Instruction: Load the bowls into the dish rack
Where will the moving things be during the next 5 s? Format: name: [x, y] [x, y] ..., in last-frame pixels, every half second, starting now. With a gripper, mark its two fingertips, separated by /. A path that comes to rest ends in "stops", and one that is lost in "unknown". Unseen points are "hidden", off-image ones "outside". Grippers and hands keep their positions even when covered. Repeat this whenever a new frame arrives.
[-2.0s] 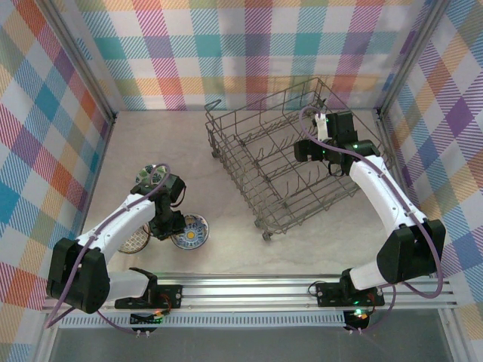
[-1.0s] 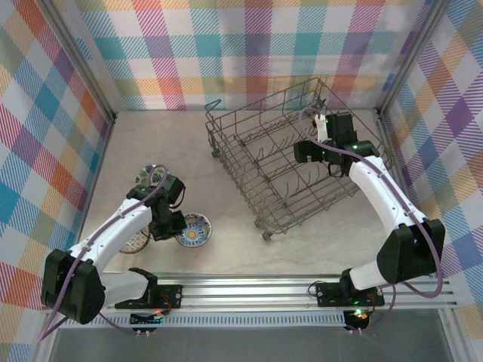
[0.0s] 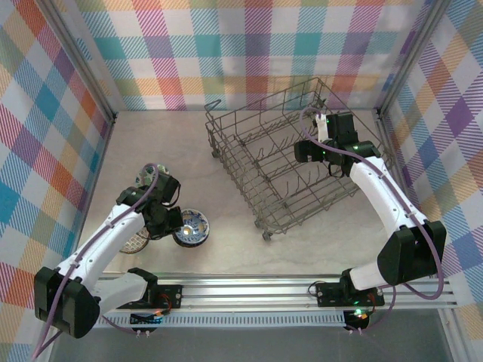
blue and yellow patterned bowl: [190, 226] [196, 190] [202, 153] [220, 141] [242, 135] [258, 132] [264, 134] [270, 138] [280, 136] hidden hidden
robot's left gripper: [174, 230]/[175, 230] [174, 216]/[174, 216] [179, 164]/[179, 164] [219, 133]/[219, 133] [233, 133]/[234, 133] [239, 134]/[239, 134] [245, 138]/[245, 138] [245, 137]/[256, 137] [228, 132]/[246, 131] [203, 128]/[217, 123] [204, 129]/[217, 124]
robot's right gripper: [300, 150]/[327, 146] [299, 150]/[326, 146] [293, 139]/[316, 135] [273, 132]/[283, 128] [268, 131]/[276, 127] [271, 133]/[276, 131] [277, 134]/[280, 133] [281, 135]/[282, 135] [305, 132]/[307, 132] [345, 123]/[346, 123] [354, 129]/[355, 129]

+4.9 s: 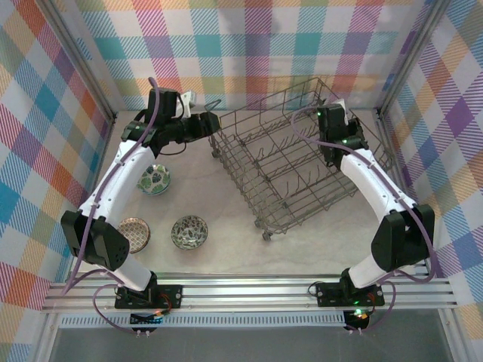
blue and yellow patterned bowl: hidden hidden [343, 143] [341, 143] [339, 145] [338, 151] [336, 154] [335, 155] hidden hidden hidden
robot's left gripper: [205, 129]/[218, 124] [202, 128]/[216, 123] [203, 129]/[215, 124] [203, 129]/[215, 124] [203, 129]/[215, 125] [202, 129]/[214, 124] [202, 128]/[214, 123] [201, 128]/[213, 123] [194, 130]/[207, 124] [173, 169]/[189, 159] [163, 223]/[179, 213]
robot's right gripper: [354, 128]/[355, 127] [348, 129]/[349, 129] [347, 133]/[348, 132] [345, 133]/[346, 133] [342, 135]/[343, 134] [342, 143]/[343, 142] [337, 150]/[340, 148] [337, 149]/[344, 143] [329, 157]/[348, 143] [317, 148]/[344, 137] [304, 152]/[332, 142]

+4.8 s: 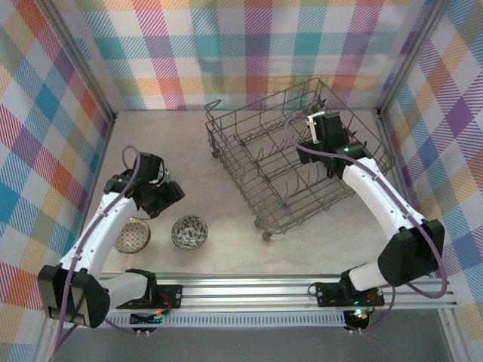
black floral bowl with pink outside: [189, 232] [190, 232] [191, 232] [193, 228] [195, 218] [197, 209] [204, 192] [219, 165] [234, 138] [247, 123] [253, 122]
robot's left gripper: [163, 207]/[179, 197] [163, 231]/[178, 221] [171, 236]/[184, 228] [177, 234]/[183, 231] [182, 234]/[185, 232] [184, 229]/[185, 228] [182, 189]/[183, 189] [198, 133]/[198, 133] [220, 123]/[220, 123] [231, 123]/[231, 123] [236, 122]/[237, 122]
robot's right gripper: [306, 148]/[335, 138] [302, 153]/[330, 143] [301, 152]/[329, 144] [301, 152]/[329, 145] [301, 154]/[329, 146] [301, 154]/[329, 146] [296, 154]/[324, 146] [284, 136]/[308, 128] [265, 127]/[277, 123] [262, 123]/[271, 121] [266, 120]/[272, 120]

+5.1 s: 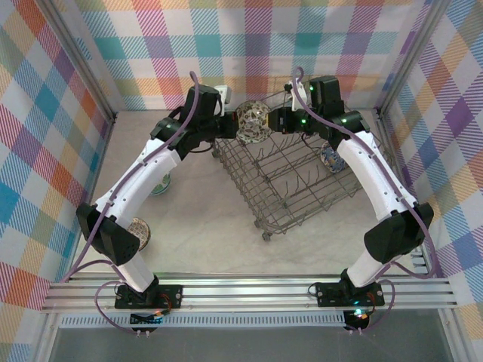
black floral bowl with pink outside: [254, 121] [256, 123] [263, 125] [274, 128] hidden hidden hidden hidden hidden hidden [335, 143]
robot's left gripper: [237, 122]/[237, 122] [239, 123]/[239, 123] [244, 123]/[248, 123] [246, 124]/[256, 124] [218, 125]/[229, 122] [201, 135]/[211, 131] [199, 134]/[209, 130] [198, 142]/[208, 138] stops
robot's right gripper: [266, 120]/[272, 120] [270, 122]/[273, 122] [277, 123]/[279, 123] [287, 128]/[288, 128] [319, 131]/[320, 131] [348, 137]/[349, 137] [344, 139]/[344, 139] [341, 143]/[342, 143] [345, 146]/[346, 146] [343, 141]/[343, 141] [339, 130]/[339, 129]

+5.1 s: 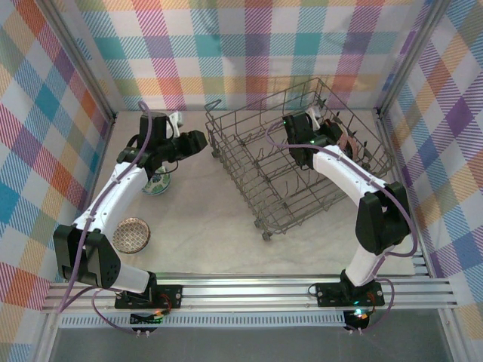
black floral bowl with pink outside: [335, 143] [328, 150] [323, 155] [321, 159] hidden hidden hidden hidden hidden [315, 167] [315, 167]
robot's left gripper: [196, 145]/[205, 140] [195, 146]/[205, 141] [195, 146]/[205, 142] [195, 147]/[205, 142] [195, 147]/[205, 142] [196, 147]/[205, 142] [196, 147]/[205, 142] [196, 147]/[205, 142] [195, 147]/[205, 142] [187, 152]/[198, 147] [155, 177]/[169, 170]
robot's right gripper: [339, 130]/[339, 129] [329, 141]/[329, 140] [334, 150]/[334, 149] [332, 150]/[333, 149] [326, 148]/[328, 147] [321, 152]/[326, 148] [318, 156]/[326, 150] [315, 161]/[323, 153] [309, 159]/[319, 148] [292, 153]/[310, 140] [269, 154]/[293, 140]

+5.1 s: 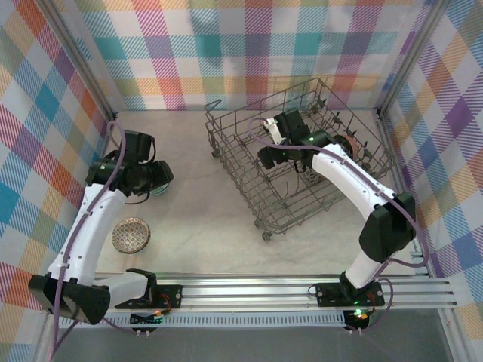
green leaf patterned bowl: [153, 179] [153, 179] [153, 179] [153, 179] [153, 179] [152, 178] [152, 176] [152, 170] [150, 153] [183, 131] [199, 121]
robot's left gripper: [150, 183]/[165, 175] [149, 199]/[164, 191] [156, 179]/[170, 175] [161, 176]/[173, 174] [165, 177]/[171, 176] [166, 175]/[168, 175] [166, 172]/[167, 172] [164, 163]/[164, 163] [158, 141]/[158, 141] [196, 113]/[196, 113] [222, 107]/[222, 107]
robot's right gripper: [267, 156]/[290, 142] [263, 158]/[286, 145] [261, 156]/[284, 144] [258, 149]/[281, 139] [257, 150]/[280, 140] [257, 151]/[280, 141] [257, 151]/[280, 141] [256, 150]/[279, 141] [257, 143]/[279, 134] [233, 145]/[250, 133] [226, 131]/[241, 121]

